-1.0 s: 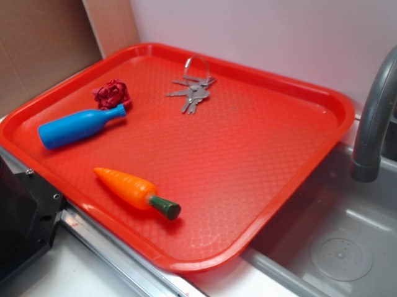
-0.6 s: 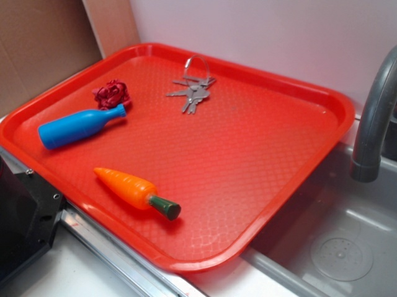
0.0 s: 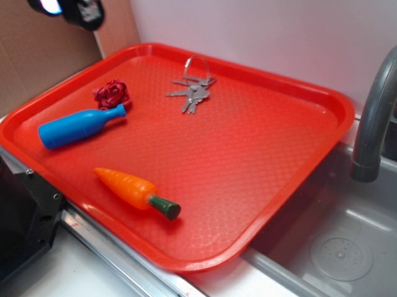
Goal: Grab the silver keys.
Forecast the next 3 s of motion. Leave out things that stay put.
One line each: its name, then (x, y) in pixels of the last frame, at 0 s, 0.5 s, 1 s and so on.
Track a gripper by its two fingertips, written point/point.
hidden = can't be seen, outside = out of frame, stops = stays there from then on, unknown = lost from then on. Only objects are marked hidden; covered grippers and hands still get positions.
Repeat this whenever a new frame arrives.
silver keys on a wire ring: (194, 88) (194, 88) (194, 88) (193, 88) (187, 92) (159, 66) (131, 40)
black robot gripper: (53, 14)/(89, 28) (108, 39)/(146, 51) (152, 59)/(187, 74) (173, 74)/(202, 90) (184, 84)/(197, 92) (156, 49)/(168, 54) (129, 14)/(139, 17)

